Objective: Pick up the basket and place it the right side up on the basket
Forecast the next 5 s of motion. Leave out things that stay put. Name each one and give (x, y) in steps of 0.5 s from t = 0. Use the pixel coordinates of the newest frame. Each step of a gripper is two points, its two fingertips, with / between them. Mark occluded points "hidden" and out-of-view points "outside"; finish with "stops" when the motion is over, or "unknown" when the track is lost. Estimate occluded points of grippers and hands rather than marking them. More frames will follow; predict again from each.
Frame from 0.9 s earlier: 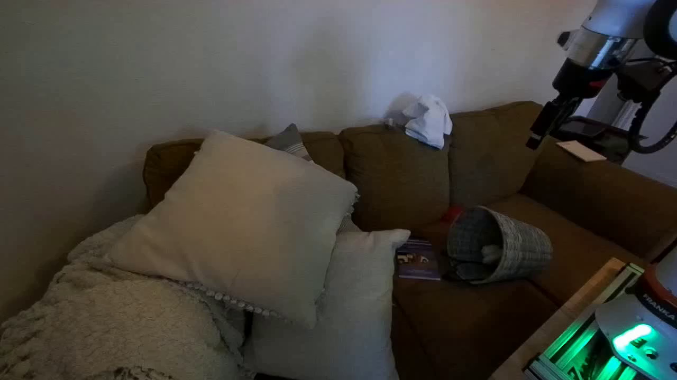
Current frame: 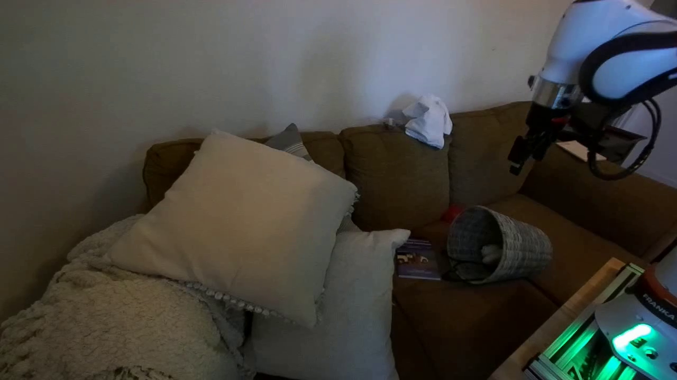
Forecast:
gray wicker basket: (499, 245) (499, 245) (499, 245) (499, 245) (500, 245) (501, 246) (502, 246) (501, 243) (496, 231) (490, 222) (484, 214)
gripper: (535, 158)/(515, 172) (521, 184)/(498, 200) (532, 185)/(508, 203) (521, 195)/(496, 211) (500, 211)/(476, 224) (505, 213)/(483, 227) (517, 219)/(500, 231) (511, 216)/(506, 220) (520, 208)/(516, 210) (544, 196)/(540, 197) (558, 205)/(554, 204)

